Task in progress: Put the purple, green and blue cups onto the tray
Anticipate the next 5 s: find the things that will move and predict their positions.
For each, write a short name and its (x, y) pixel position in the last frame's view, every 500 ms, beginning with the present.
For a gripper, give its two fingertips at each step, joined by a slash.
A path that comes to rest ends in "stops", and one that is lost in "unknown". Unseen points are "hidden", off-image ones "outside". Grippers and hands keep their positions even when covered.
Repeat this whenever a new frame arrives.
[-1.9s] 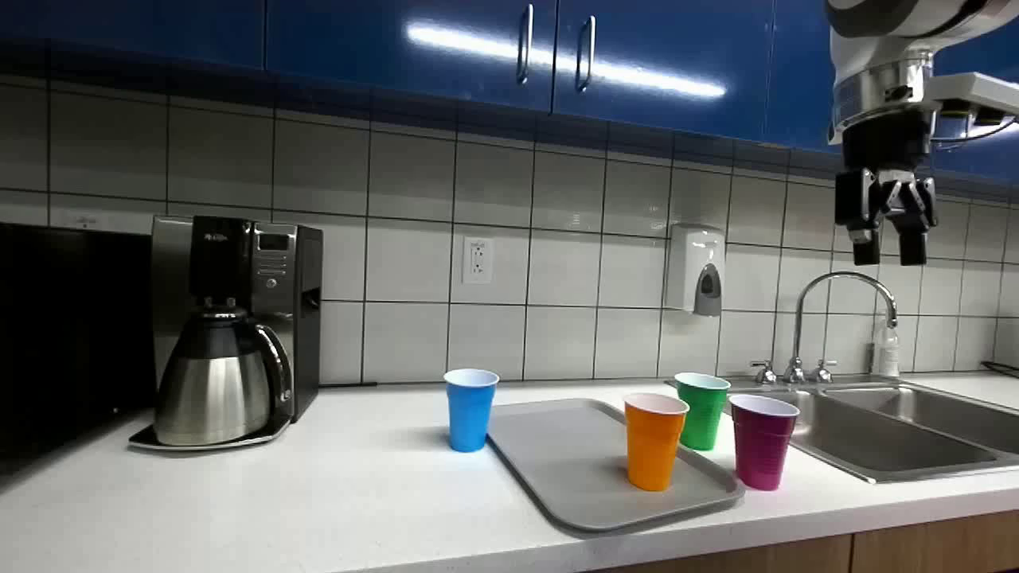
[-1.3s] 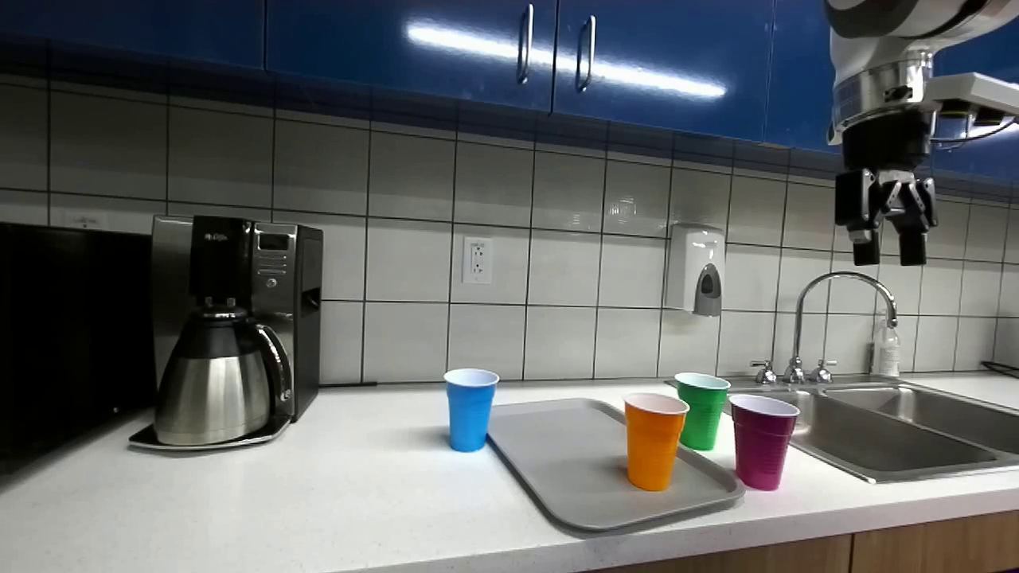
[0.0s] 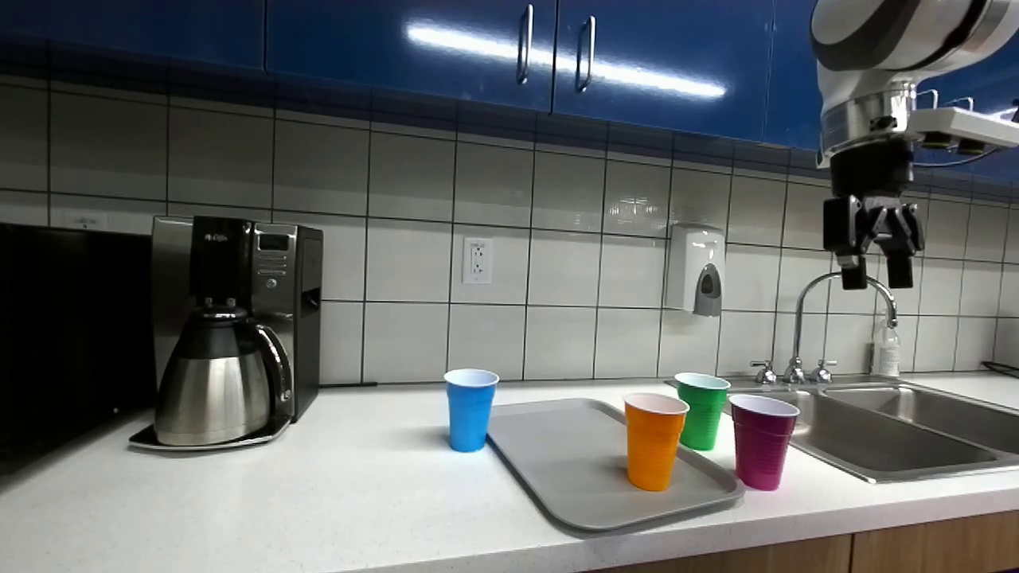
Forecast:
gripper: (898, 287)/(860, 289) (869, 323)/(832, 328) (846, 345)/(802, 352) (830, 371)/(782, 377) (821, 392)/(773, 400) (821, 395)/(773, 403) (820, 396)/(773, 404) (818, 395)/(772, 403) (817, 393)/(771, 401) (816, 392)/(770, 400) (808, 394)/(763, 402)

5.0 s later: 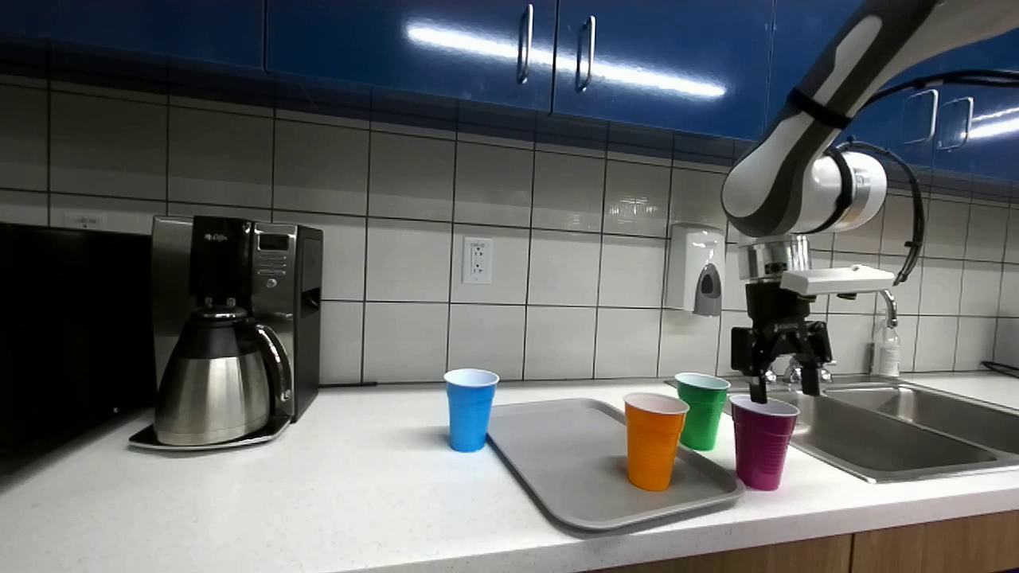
purple plastic cup: (763, 441) (763, 441) (763, 441) (763, 441) (764, 442) (767, 442) (767, 435) (765, 420) (763, 407) (751, 403) (734, 399)
gripper: (808, 394)/(763, 402) (790, 398)/(747, 407) (773, 407)/(732, 418) (769, 417)/(731, 428) (758, 427)/(743, 432) (752, 432)/(751, 432) (753, 431)/(752, 432) (755, 417)/(754, 417) (750, 396)/(749, 397) (737, 393)/(736, 394) (720, 391)/(719, 391)

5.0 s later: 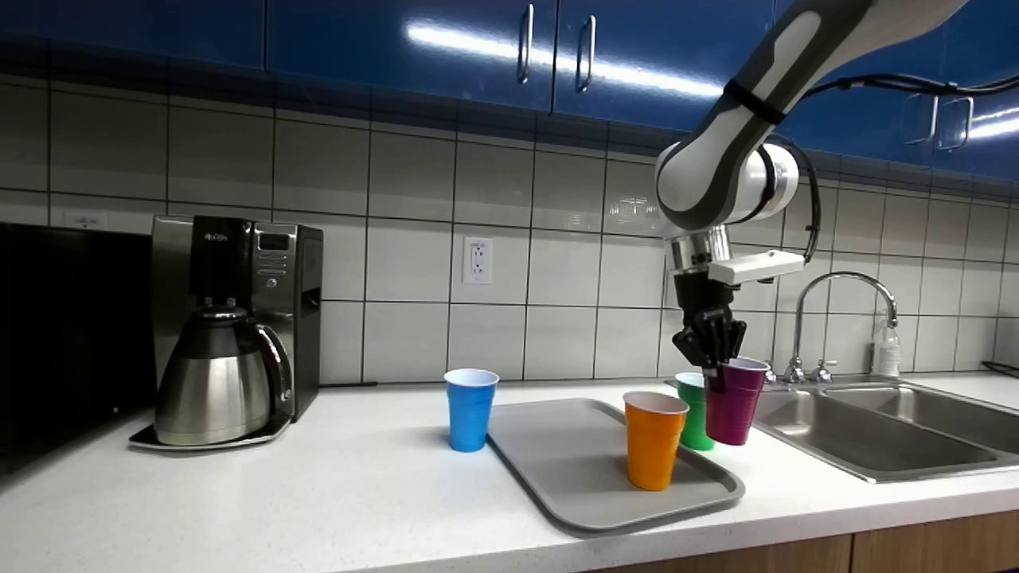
purple plastic cup: (734, 399) (716, 399) (691, 402) (666, 404) (653, 411) stops
gripper: (720, 391)/(719, 391) (703, 390)/(702, 390) (680, 391)/(679, 392) (651, 394)/(650, 395) (636, 403)/(635, 403) (636, 410)/(630, 412) (649, 400)/(619, 410) (653, 378)/(612, 391) (667, 363)/(625, 374) (683, 352)/(641, 361) (694, 362)/(650, 368)

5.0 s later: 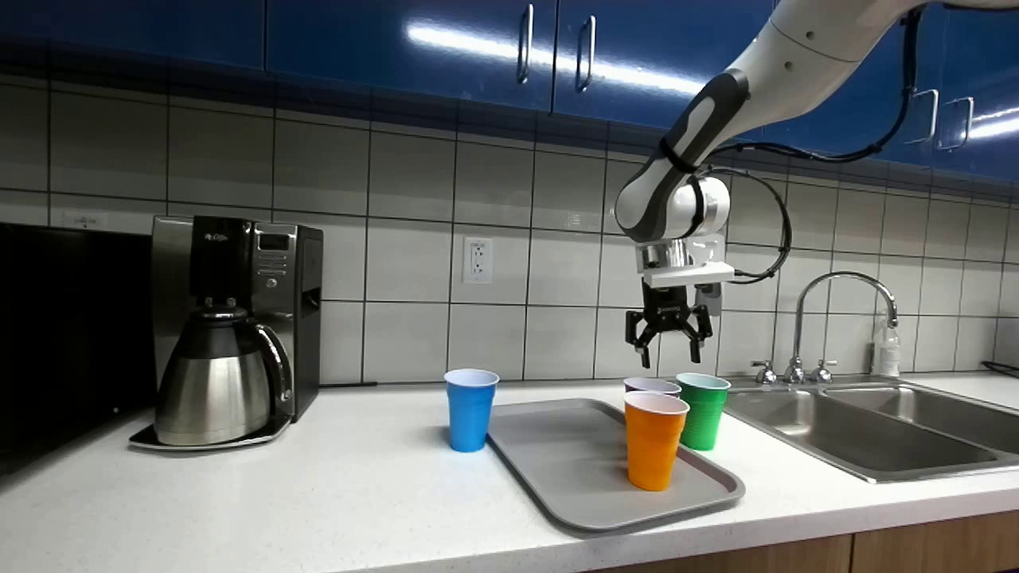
green plastic cup: (699, 411) (699, 411) (699, 411) (699, 411) (695, 404) (688, 391) (681, 377) (660, 370) (641, 370) (624, 376) (612, 380)
gripper: (694, 362)/(650, 368) (697, 373)/(651, 375) (701, 381)/(656, 383) (692, 391)/(665, 393) (681, 395)/(679, 395) (678, 391)/(676, 391) (665, 365)/(663, 365) (642, 355)/(641, 355) (622, 358)/(620, 358) (604, 364)/(603, 364) (595, 367)/(593, 367)

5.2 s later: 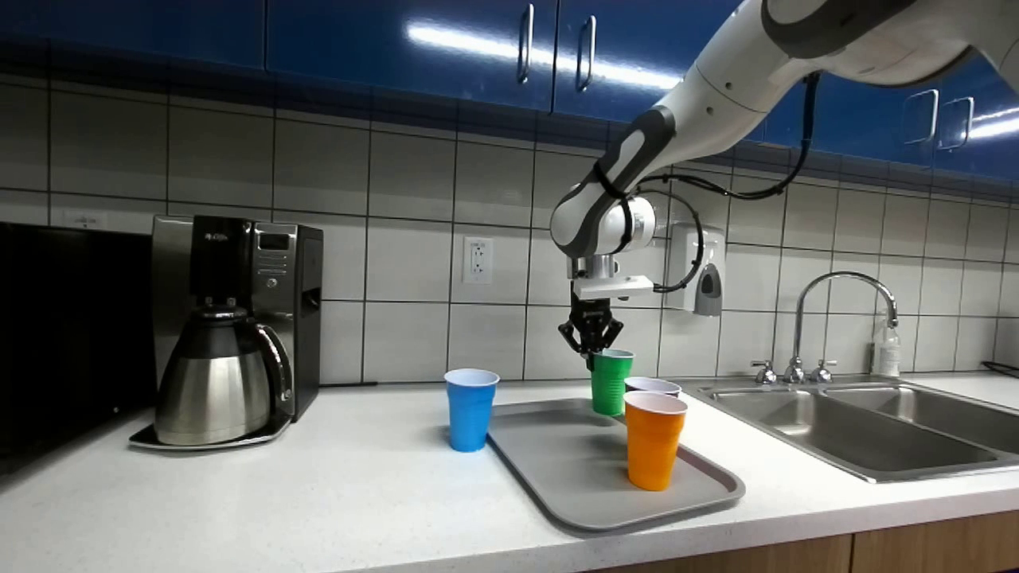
gripper: (593, 370)/(591, 370) (593, 381)/(591, 381) (604, 372)/(582, 377) (615, 341)/(579, 351) (619, 340)/(582, 350) (619, 340)/(582, 350) (619, 340)/(582, 350) (612, 342)/(575, 352) (594, 343)/(556, 353) (569, 351)/(530, 357) (549, 357)/(509, 361)

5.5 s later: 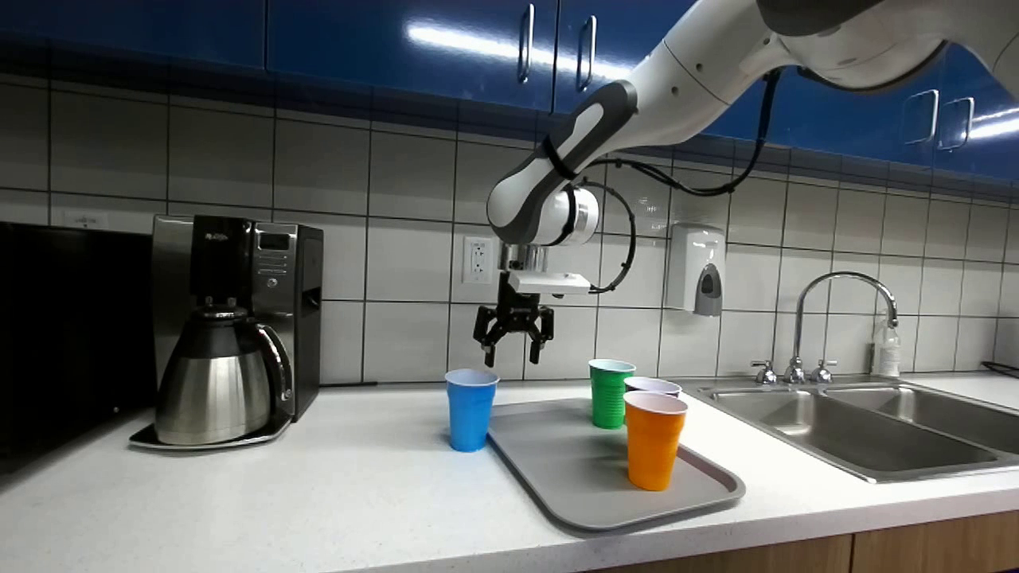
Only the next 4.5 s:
blue plastic cup: (470, 409) (470, 409) (470, 409) (466, 410) (462, 411) (456, 404) (471, 380) (504, 378) (520, 384) (529, 395)
gripper: (532, 362)/(492, 367) (516, 371)/(476, 375) (510, 390)/(470, 396) (500, 400)/(473, 404) (481, 410)/(479, 411) (473, 405)/(473, 405) (488, 382)/(487, 382) (521, 379)/(520, 379) (536, 387)/(536, 387) (544, 396)/(544, 396)

